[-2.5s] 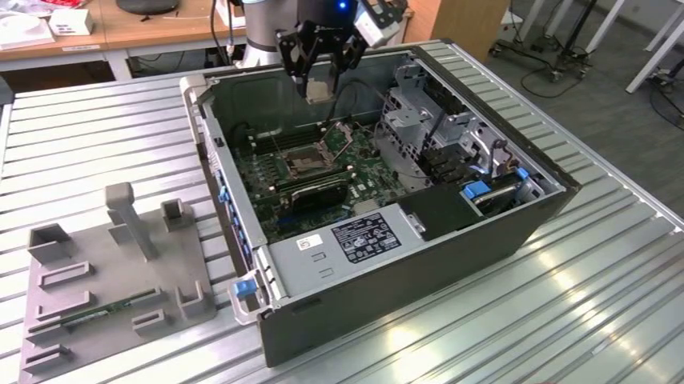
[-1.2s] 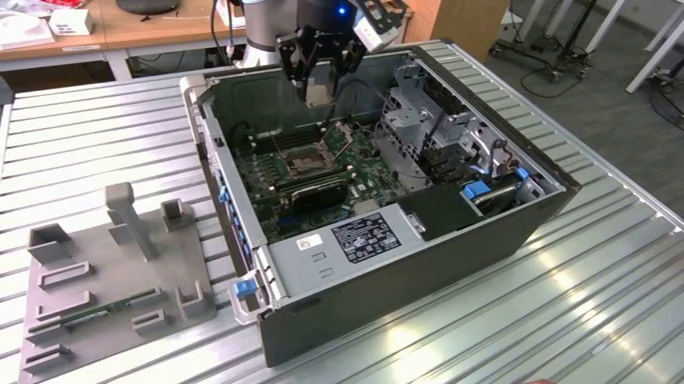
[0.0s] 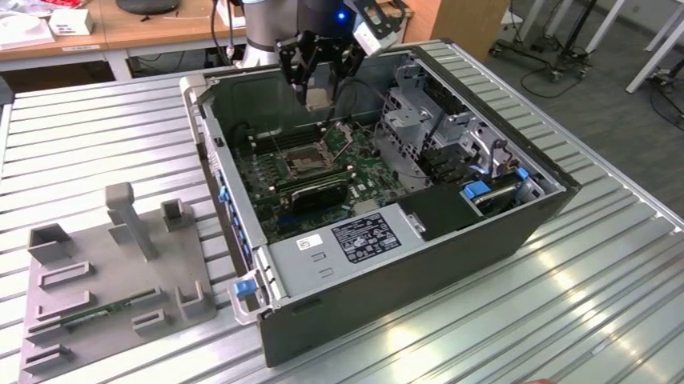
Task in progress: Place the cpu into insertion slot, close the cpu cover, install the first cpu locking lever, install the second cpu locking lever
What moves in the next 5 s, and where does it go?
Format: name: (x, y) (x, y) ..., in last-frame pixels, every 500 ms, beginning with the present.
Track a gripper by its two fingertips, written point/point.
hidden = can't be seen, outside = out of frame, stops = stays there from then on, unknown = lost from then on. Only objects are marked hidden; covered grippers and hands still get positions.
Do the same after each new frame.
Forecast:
square silver CPU: (317, 99) (317, 101) (317, 101) (317, 103) (316, 107) (316, 108) (315, 110) stops
gripper: (329, 100)/(304, 105) (329, 102)/(304, 106) (329, 102)/(304, 106) (329, 104)/(304, 108) (328, 108)/(303, 112) (326, 113)/(302, 118) stops

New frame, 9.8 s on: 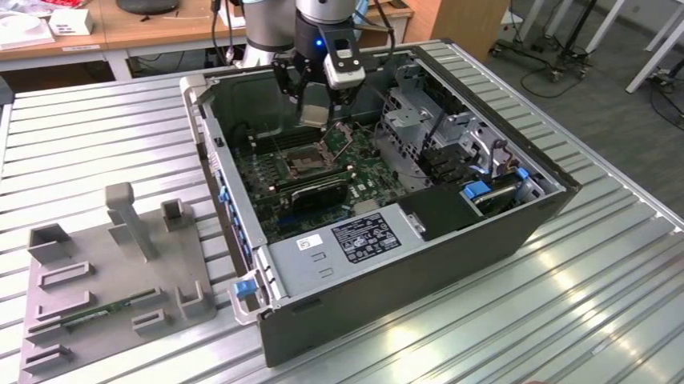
square silver CPU: (314, 116) (313, 118) (312, 119) (312, 122) (312, 123) (312, 125) (312, 127) (312, 129) stops
gripper: (330, 121)/(304, 117) (328, 123)/(302, 119) (328, 126)/(304, 120) (329, 128)/(305, 120) (329, 130)/(306, 121) (329, 132)/(307, 122) (329, 134)/(309, 123) (329, 137)/(310, 124) (329, 139)/(311, 125) stops

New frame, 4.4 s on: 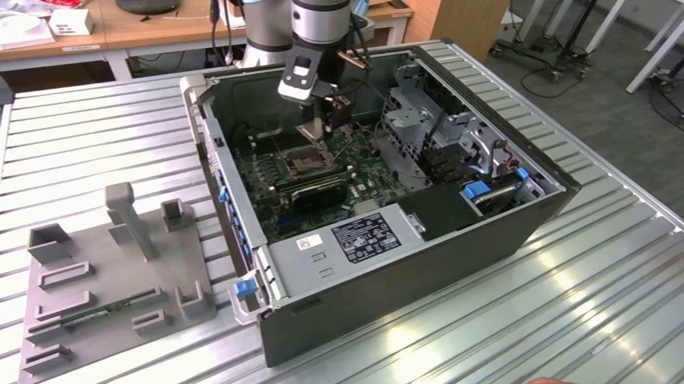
gripper: (329, 141)/(313, 126) (328, 143)/(314, 128) (328, 145)/(316, 130) (327, 148)/(317, 132) (327, 148)/(317, 132) (326, 149)/(316, 132) (324, 150)/(314, 133) (324, 150)/(314, 133) (324, 151)/(314, 134) (321, 151)/(312, 135) (319, 154)/(310, 138)

